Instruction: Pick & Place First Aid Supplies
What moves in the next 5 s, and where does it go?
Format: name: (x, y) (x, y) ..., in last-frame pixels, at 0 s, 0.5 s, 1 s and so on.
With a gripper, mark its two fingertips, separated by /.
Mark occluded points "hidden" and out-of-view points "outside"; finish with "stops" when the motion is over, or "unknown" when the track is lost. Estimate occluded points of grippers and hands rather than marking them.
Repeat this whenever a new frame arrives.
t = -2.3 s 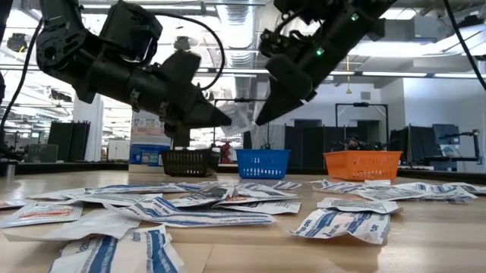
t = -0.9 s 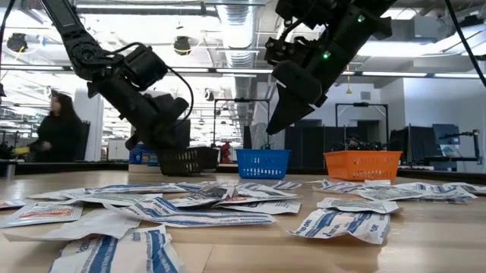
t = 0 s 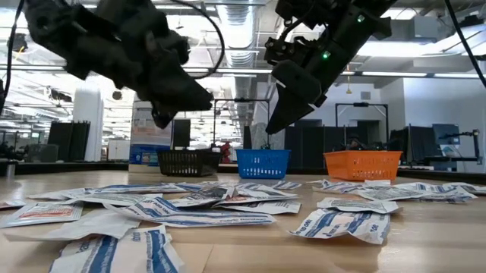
blue-striped bandage packet: (179, 187) (179, 187) (179, 187) (182, 186) (193, 180) (204, 169) (215, 156) (230, 147) (245, 133) hidden hidden
left gripper: (212, 107)/(212, 97) (199, 135)/(200, 126) (186, 162)/(189, 154) (178, 182)/(181, 176) (184, 173)/(185, 170) (191, 161)/(191, 159) (198, 147)/(199, 143) (205, 134)/(207, 129) stops
right gripper: (270, 134)/(267, 131) (269, 134)/(265, 131) (268, 133)/(264, 130) (264, 134)/(260, 130) (250, 140)/(241, 132) (231, 145)/(221, 136) (213, 149)/(205, 142) (214, 146)/(210, 141) (234, 135)/(231, 131) (248, 137)/(243, 133) (257, 131)/(251, 127)

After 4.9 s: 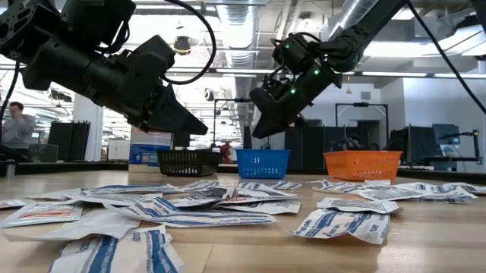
blue-striped bandage packet: (188, 187) (188, 187) (188, 187) (188, 187) (183, 187) (183, 179) (204, 161) (222, 145) (237, 131) (251, 116) (261, 131)
blue-striped bandage packet: (137, 190) (137, 190) (137, 190) (137, 190) (135, 189) (138, 188) (149, 190) (153, 191) stops
left gripper: (205, 134)/(207, 129) (203, 141)/(206, 134) (202, 159)/(205, 151) (196, 179)/(205, 172) (193, 185)/(203, 180) (202, 172)/(205, 168) (214, 135)/(216, 130) (219, 120)/(221, 115) stops
right gripper: (259, 139)/(252, 135) (259, 110)/(254, 104) (268, 117)/(263, 112) (266, 138)/(262, 133) (258, 130)/(254, 125) (251, 130)/(246, 125) (236, 133)/(232, 129) (236, 126)/(232, 123) (245, 114)/(242, 110) (255, 101)/(252, 98) (263, 118)/(260, 115)

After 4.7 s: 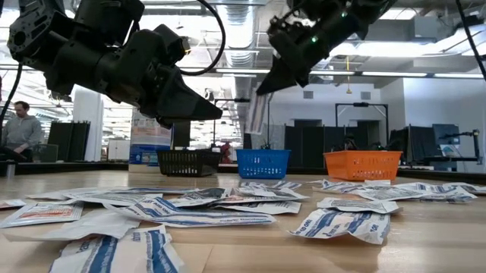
blue-striped bandage packet: (257, 111) (263, 144) hidden hidden hidden hidden hidden hidden hidden hidden hidden
blue-striped bandage packet: (153, 191) (153, 191) (153, 191) (153, 191) (153, 191) (153, 191) (163, 187) (190, 173) (211, 156) (226, 142) (240, 127)
left gripper: (219, 118)/(222, 112) (219, 118)/(222, 112) (219, 118)/(222, 112) (219, 118)/(222, 112) (185, 159)/(188, 151) (162, 181)/(166, 174) (163, 186)/(167, 181) (185, 177)/(188, 173) (205, 161)/(208, 156) (221, 145)/(223, 141) (237, 130)/(238, 126)
right gripper: (259, 96)/(256, 93) (266, 133)/(263, 130) (267, 133)/(260, 128) (254, 127)/(250, 121) (273, 84)/(268, 80) (274, 69)/(269, 64) (269, 69)/(265, 65) (266, 77)/(262, 72) (261, 90)/(257, 85) (256, 103)/(252, 98) (251, 116)/(247, 111)

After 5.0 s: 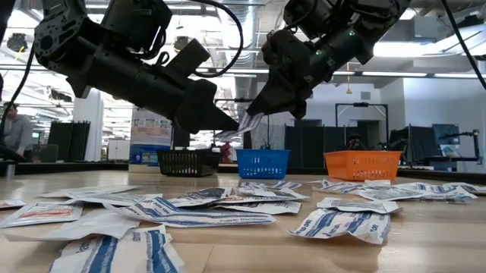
blue-striped bandage packet: (240, 127) (243, 127) (251, 135) (258, 132) hidden hidden hidden hidden hidden hidden hidden
left gripper: (237, 130)/(238, 126) (239, 127)/(241, 122) (241, 127)/(244, 122) (241, 127)/(244, 122) (241, 127)/(244, 122) (242, 129)/(246, 123) (247, 146)/(251, 140) (254, 171)/(257, 165) (248, 182)/(252, 178) (243, 178)/(246, 174) (245, 179)/(249, 175)
right gripper: (251, 116)/(247, 111) (252, 119)/(249, 115) (258, 122)/(255, 118) (264, 120)/(261, 117) (269, 130)/(264, 127) (270, 133)/(265, 129) (295, 112)/(287, 103) (339, 78)/(327, 62) (318, 80)/(312, 74) (294, 116)/(288, 111) (285, 139)/(279, 134)

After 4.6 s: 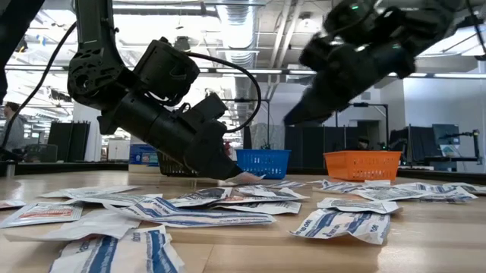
blue-striped bandage packet: (267, 182) (270, 183) (273, 184) (276, 184) (277, 183) (278, 182) (278, 180) (277, 176) (275, 172) (269, 141) (263, 134)
left gripper: (241, 177)/(245, 173) (246, 179)/(250, 175) (251, 182)/(255, 178) (256, 184)/(260, 180) (254, 184)/(257, 180) (252, 184)/(255, 180) (252, 182)/(256, 177) (254, 180)/(258, 173) (255, 178)/(260, 169) stops
right gripper: (289, 126)/(283, 121) (284, 143)/(278, 138) (279, 160)/(273, 155) (274, 177)/(267, 172) (270, 174)/(263, 169) (266, 172)/(260, 166) (265, 168)/(259, 162) (266, 162)/(261, 158) (267, 157)/(263, 153) (270, 123)/(266, 120) (271, 117)/(268, 114)

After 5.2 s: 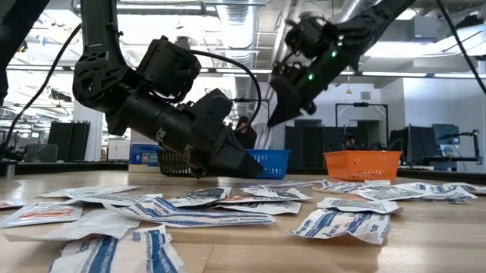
blue-striped bandage packet: (338, 187) (338, 187) (338, 187) (338, 187) (338, 187) (330, 187) (321, 187) (320, 187) (314, 186) (317, 180) (298, 163)
left gripper: (254, 177)/(264, 169) (254, 177)/(264, 169) (255, 177)/(264, 168) (260, 173)/(268, 164) (266, 168)/(273, 160) (267, 168)/(273, 159) (267, 168)/(273, 159) (267, 168)/(273, 159) (265, 170)/(273, 162) (265, 171)/(272, 162) (268, 168)/(274, 159)
right gripper: (270, 127)/(267, 124) (282, 104)/(277, 100) (296, 92)/(289, 87) (317, 129)/(311, 124) (338, 166)/(333, 161) (333, 177)/(329, 172) (322, 181)/(317, 177) (331, 174)/(321, 168) (320, 188)/(312, 183) (321, 175)/(317, 171) (308, 149)/(304, 145)

